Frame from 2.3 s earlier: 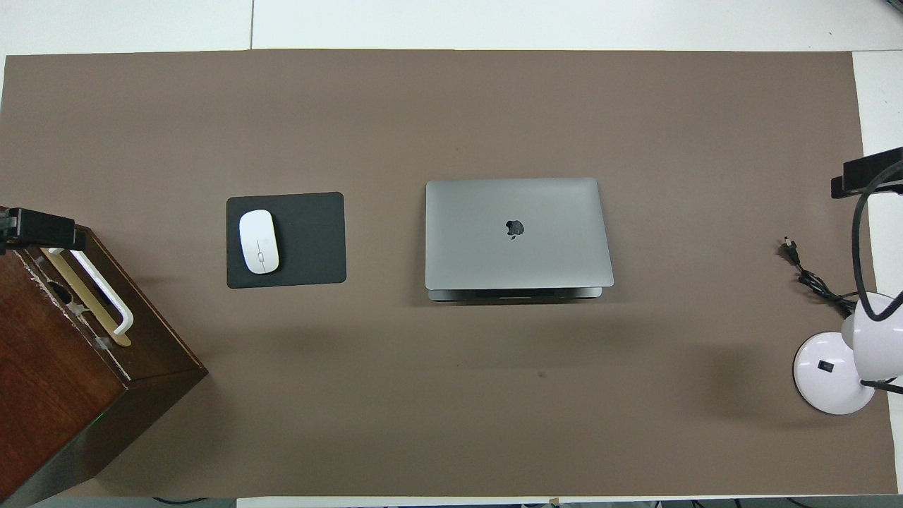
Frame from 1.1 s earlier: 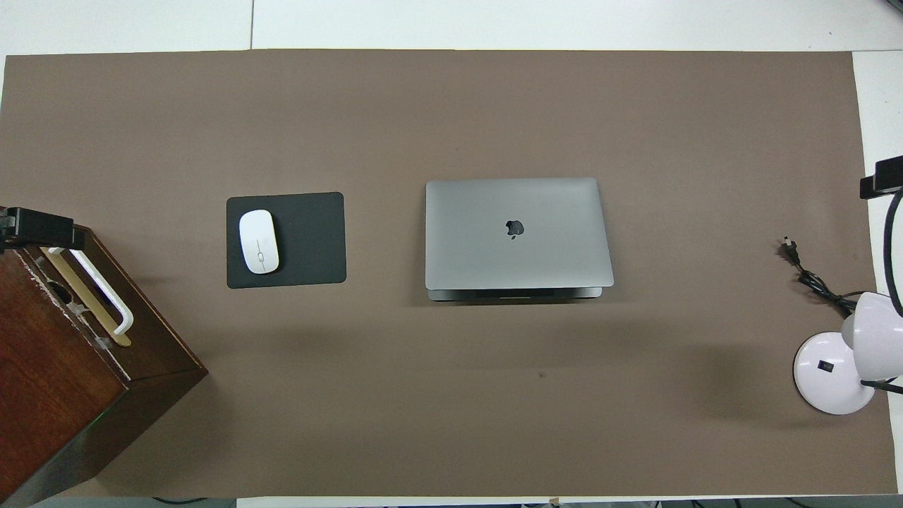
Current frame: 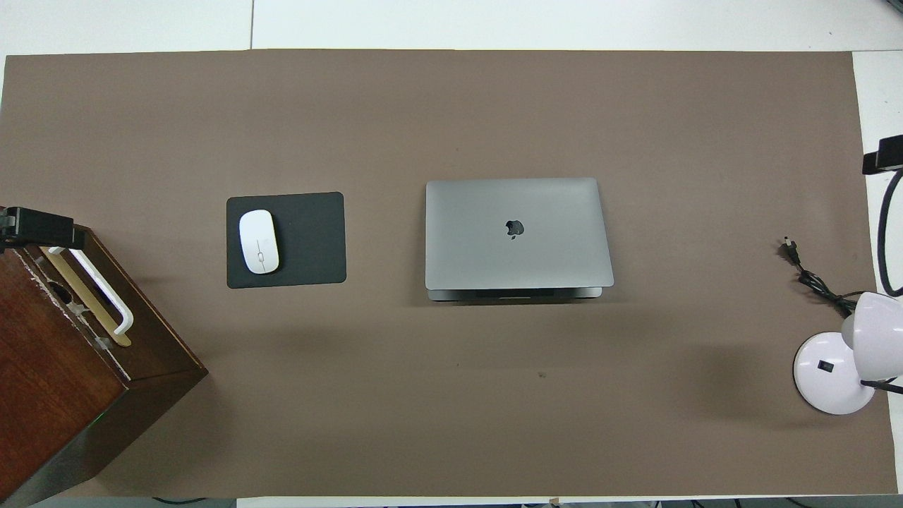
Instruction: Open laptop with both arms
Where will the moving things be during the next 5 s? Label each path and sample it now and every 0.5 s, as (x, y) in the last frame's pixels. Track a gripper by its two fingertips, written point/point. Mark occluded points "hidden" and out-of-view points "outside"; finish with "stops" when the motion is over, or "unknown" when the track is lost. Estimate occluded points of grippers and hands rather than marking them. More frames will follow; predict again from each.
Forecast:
robot's left gripper: (76, 239)/outside (77, 236)/(1, 242) (67, 236)/(28, 242) (46, 228)/(46, 229) (86, 207)/(85, 207) (161, 221)/(160, 221) (221, 243)/(221, 243) (271, 246)/(271, 246) (320, 238)/(320, 238) (354, 237)/(354, 237) (398, 257)/(397, 257)
robot's right gripper: outside/(873, 163) outside/(845, 142) (826, 156)/(767, 141) (715, 178)/(674, 151) (598, 225)/(567, 196) (542, 269)/(528, 230) (531, 284)/(519, 243) (530, 290)/(520, 248) (532, 296)/(526, 253) stops

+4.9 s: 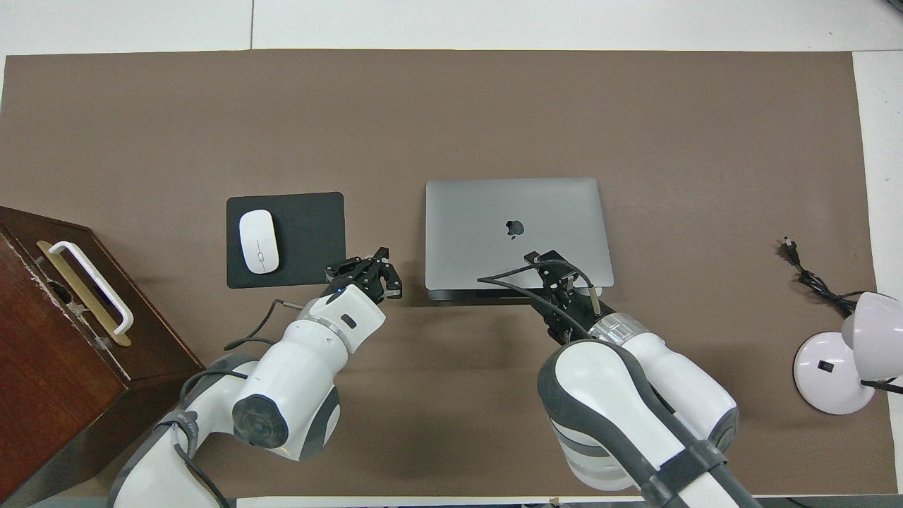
robot's left gripper: (386, 250)/(385, 250) (425, 283)/(425, 283) (427, 301)/(426, 301) (432, 295)/(431, 295) (438, 282)/(437, 282) stops
robot's right gripper: (535, 299)/(528, 257) (546, 293)/(540, 250) (549, 285)/(543, 243) (550, 276)/(544, 233) (554, 259)/(548, 216) (562, 233)/(556, 189) (561, 223)/(556, 179) (563, 205)/(557, 162) (571, 186)/(567, 140) (580, 159)/(581, 110) (587, 149)/(589, 100)

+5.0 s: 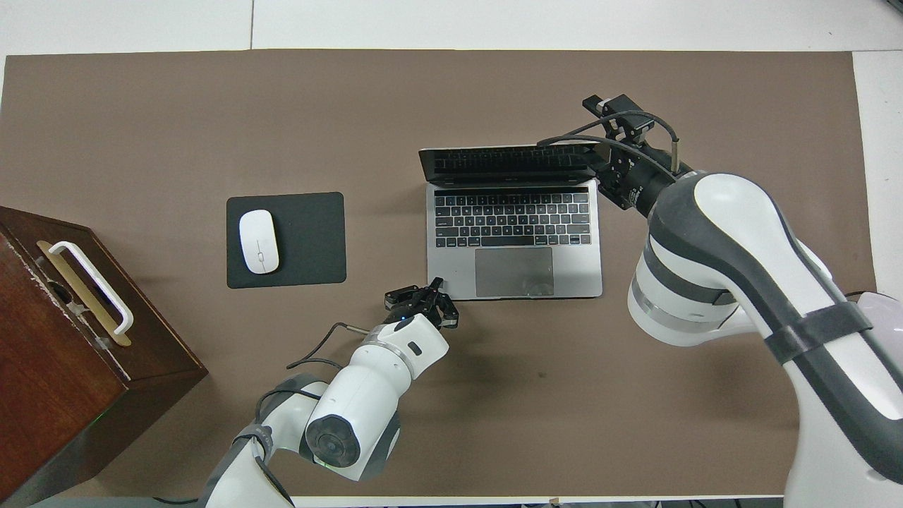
silver laptop: (516, 222) (516, 215) (517, 210) stops
robot's left gripper: (441, 280)/(441, 280) (441, 280)/(441, 280) (441, 280)/(440, 280) (440, 279)/(439, 279) (439, 279)/(439, 279) (439, 279)/(439, 278) (427, 264)/(427, 264) (421, 259)/(421, 259) (385, 244)/(384, 244) (337, 217)/(337, 217) (211, 208)/(211, 208)
robot's right gripper: (586, 150)/(588, 101) (597, 134)/(602, 83) (598, 128)/(603, 77) (600, 122)/(603, 72) (598, 113)/(602, 62) (515, 128)/(510, 76) (543, 121)/(514, 85) (587, 104)/(543, 86) (590, 107)/(545, 92) (610, 82)/(560, 77) (643, 60)/(591, 71)

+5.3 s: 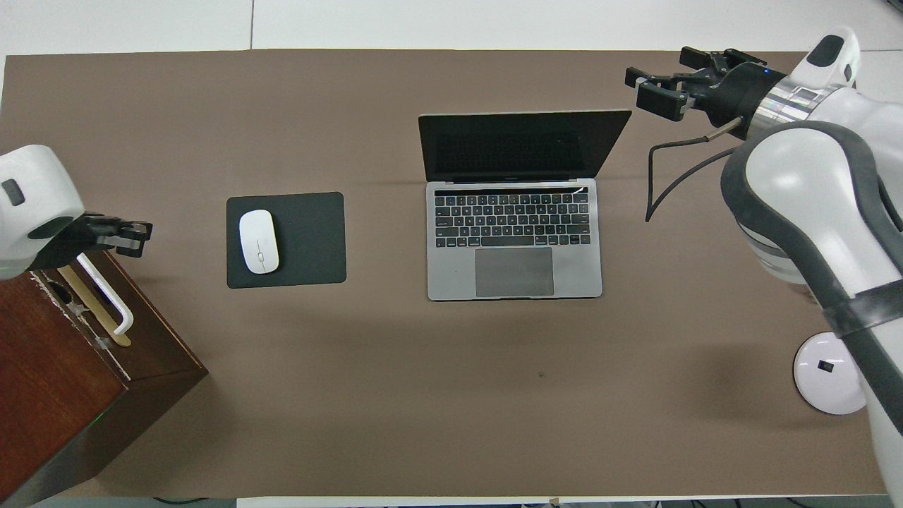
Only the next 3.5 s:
robot's left gripper: (149, 228)/(148, 228) (40, 261)/(28, 258) (48, 268)/outside (55, 239)/outside (36, 230)/outside (49, 229)/outside stops
robot's right gripper: (680, 53)/(629, 73) (714, 66)/(664, 94) (733, 110)/(680, 109) (797, 179)/(732, 167) (851, 202)/(779, 192) (861, 206)/(786, 197) (864, 207)/(788, 198) (870, 206)/(794, 196)

